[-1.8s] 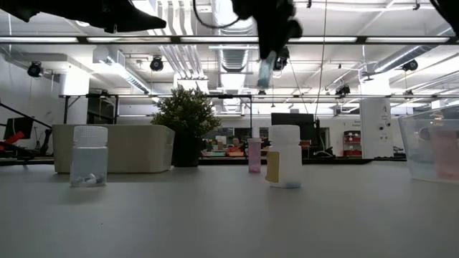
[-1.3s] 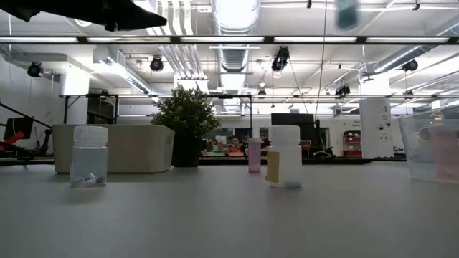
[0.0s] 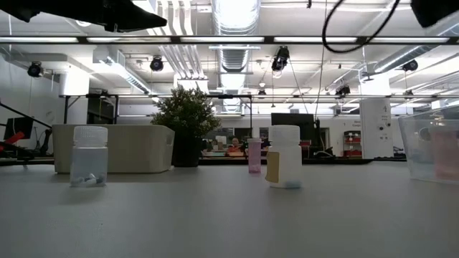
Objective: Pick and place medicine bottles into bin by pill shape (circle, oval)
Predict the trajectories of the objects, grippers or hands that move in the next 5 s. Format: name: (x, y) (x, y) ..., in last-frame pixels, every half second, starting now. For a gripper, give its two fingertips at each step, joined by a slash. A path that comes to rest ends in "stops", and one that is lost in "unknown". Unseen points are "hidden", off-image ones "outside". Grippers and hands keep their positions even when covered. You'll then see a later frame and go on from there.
robot's left gripper: (164, 21)/(164, 21) (164, 21)/(164, 21) (164, 21)/(164, 21) (164, 21)/(164, 21) (164, 21)/(164, 21) (164, 21)/(164, 21) (164, 21)/(164, 21) (165, 21)/(165, 21) (166, 9)/(166, 9) (194, 8)/(194, 8) outside
robot's right gripper: outside outside outside outside outside outside outside (378, 20)/(379, 29) (342, 21)/(339, 25) (313, 8)/(311, 10) (305, 18)/(304, 19)

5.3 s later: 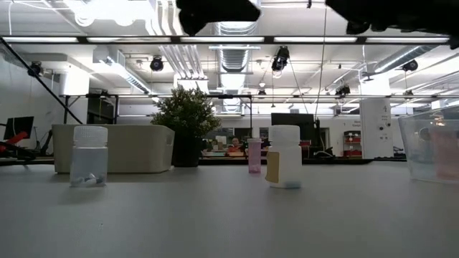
white pill bottle with yellow label: (284, 156) (284, 156) (284, 156) (284, 156) (284, 156) (279, 150) (252, 116) (189, 77) (129, 102) hidden hidden
robot's left gripper: (256, 14)/(257, 14) (277, 60)/(277, 59) (279, 94)/(282, 90) (285, 116)/(298, 112) (280, 134)/(293, 131) (282, 133)/(289, 132) (249, 92)/(254, 89) (185, 65)/(190, 62) (124, 96)/(132, 95) (100, 115)/(109, 115) (101, 130)/(111, 131)

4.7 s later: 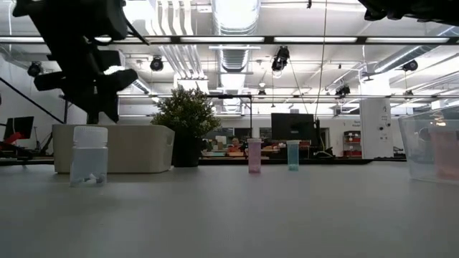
robot's left gripper: (104, 120)/(114, 120) (101, 133)/(111, 134) (104, 136)/(115, 138) (108, 137)/(118, 139) (108, 137)/(120, 139) (103, 135)/(121, 137) (112, 117)/(129, 117) (127, 90)/(140, 81) (164, 32)/(162, 10) (152, 17)/outside (79, 44)/(75, 5)
robot's right gripper: outside outside outside outside outside outside outside outside outside (311, 18)/(309, 20) (307, 40)/(305, 41)

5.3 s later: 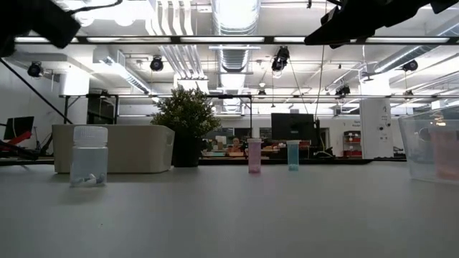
pink translucent pill bottle: hidden hidden hidden hidden hidden hidden (161, 71) (226, 124) (243, 147) (244, 152) (247, 156)
robot's left gripper: outside outside outside outside outside (57, 21)/(54, 6) (178, 61)/(176, 52) (233, 120)/(233, 117) (243, 133)/(243, 131) (241, 139)/(242, 138) (246, 140)/(247, 139)
robot's right gripper: (308, 40)/(306, 41) (308, 39)/(306, 40) (308, 39)/(306, 40) (308, 39)/(306, 40) (308, 39)/(306, 40) (320, 56)/(318, 57) (348, 23)/(345, 25) (357, 9)/(353, 12) (357, 12)/(353, 15) stops

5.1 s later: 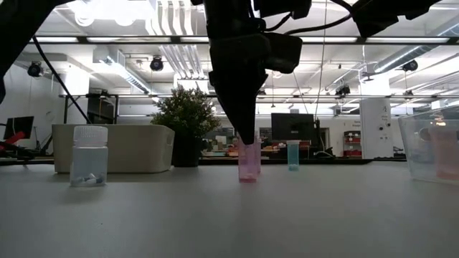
pink translucent pill bottle: (248, 156) (248, 156) (248, 156) (248, 156) (248, 156) (248, 156) (247, 156) (247, 156) (247, 156) (247, 156) (278, 118)
robot's left gripper: (246, 140)/(247, 139) (237, 107)/(237, 102) (241, 41)/(237, 31) (233, 4)/outside (195, 13)/(191, 7) (181, 4)/outside stops
robot's right gripper: (358, 16)/(355, 18) (352, 23)/(349, 25) (332, 60)/(330, 61) (295, 59)/(293, 61) (252, 63)/(251, 69) (256, 121)/(255, 121) (249, 133)/(249, 132) (249, 134)/(249, 132) (248, 135)/(247, 134) (249, 135)/(249, 134) (280, 95)/(277, 97)

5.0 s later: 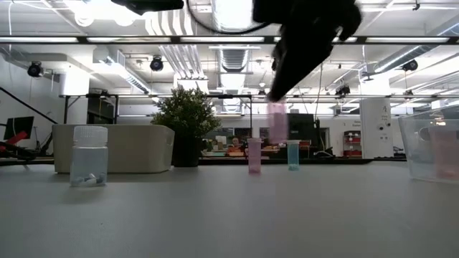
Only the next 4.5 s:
pink translucent pill bottle: (278, 118) (382, 40) hidden hidden hidden hidden hidden hidden hidden hidden
robot's left gripper: (182, 3)/outside (182, 3)/outside (182, 3)/outside (182, 2)/outside (182, 3)/outside (182, 2)/outside (183, 3)/outside (191, 8)/(187, 2) stops
robot's right gripper: (280, 95)/(277, 97) (379, 19)/(374, 30) outside outside outside outside outside (423, 47)/(409, 62) (336, 13)/(329, 23) outside/(298, 5)

